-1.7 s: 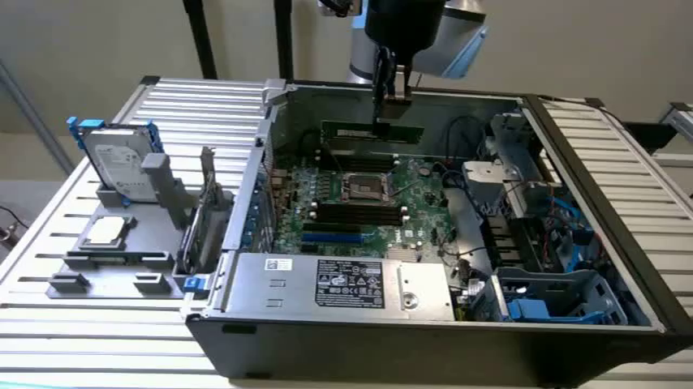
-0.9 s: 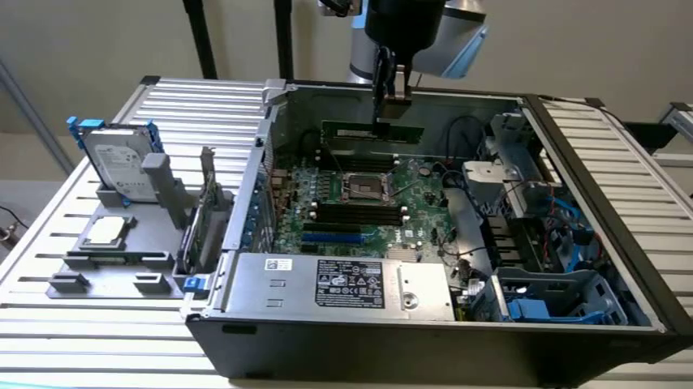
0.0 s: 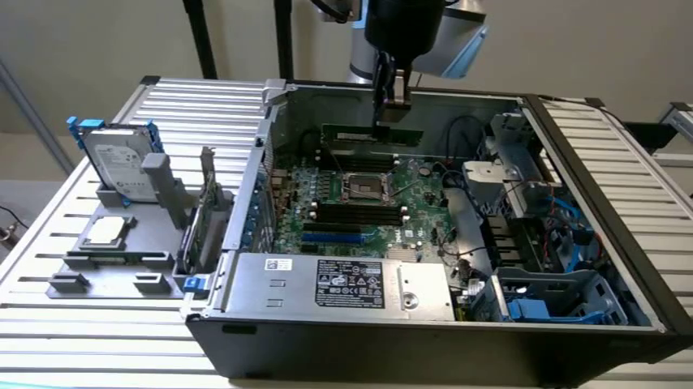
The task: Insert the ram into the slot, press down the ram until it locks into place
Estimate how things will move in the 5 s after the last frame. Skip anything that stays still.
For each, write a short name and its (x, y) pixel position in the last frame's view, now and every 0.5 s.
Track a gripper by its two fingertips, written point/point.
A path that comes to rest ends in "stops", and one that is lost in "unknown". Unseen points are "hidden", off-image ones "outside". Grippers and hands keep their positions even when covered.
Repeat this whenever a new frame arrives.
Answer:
green RAM stick: (371, 136) (371, 142) (370, 147) (370, 152) (369, 158) (368, 163) (367, 169) (366, 174) (365, 179) (364, 185) (363, 190)
gripper: (378, 134)/(379, 136) (378, 140)/(378, 141) (377, 146)/(377, 147) (376, 151)/(376, 153) (375, 157)/(376, 158) (375, 162)/(375, 163) (374, 167)/(374, 168) (372, 172)/(372, 174) (371, 178)/(371, 179) (370, 183)/(370, 185) (369, 188)/(369, 190)

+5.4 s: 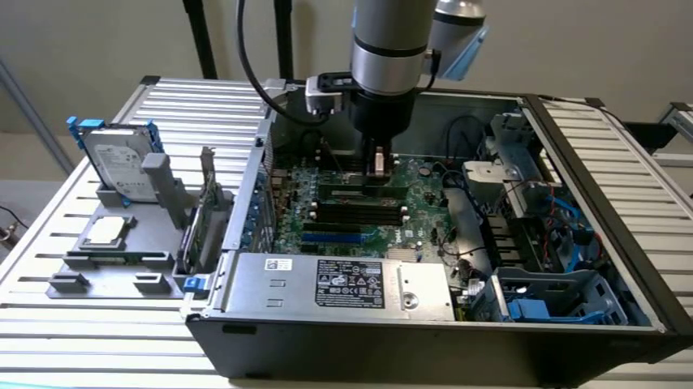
green RAM stick: (363, 194) (361, 198) (361, 201) (361, 202) (360, 203) stops
gripper: (367, 192)/(368, 193) (366, 196)/(366, 197) (366, 199)/(366, 200) (365, 201)/(365, 202) (365, 202)/(365, 203) (365, 203)/(365, 204) stops

